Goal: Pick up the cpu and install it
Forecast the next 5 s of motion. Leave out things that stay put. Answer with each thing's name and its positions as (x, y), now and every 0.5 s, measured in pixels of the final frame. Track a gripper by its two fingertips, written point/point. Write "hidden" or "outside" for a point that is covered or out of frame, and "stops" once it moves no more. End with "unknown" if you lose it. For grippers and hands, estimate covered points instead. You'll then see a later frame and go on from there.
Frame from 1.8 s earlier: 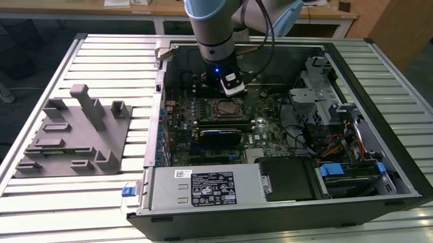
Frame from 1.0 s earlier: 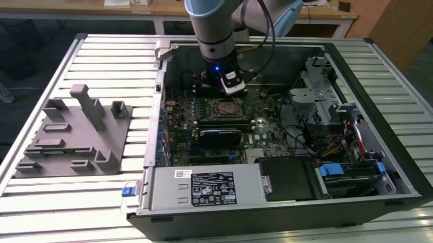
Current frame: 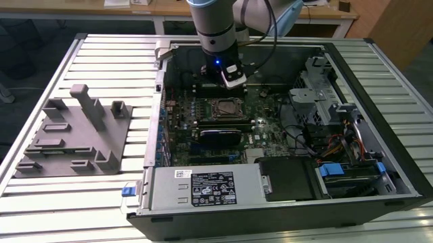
gripper: (229, 94)/(229, 94) (229, 94)/(229, 94) (227, 95)/(227, 95) (225, 97)/(225, 97) (225, 100)/(225, 100) (226, 103)/(225, 103) stops

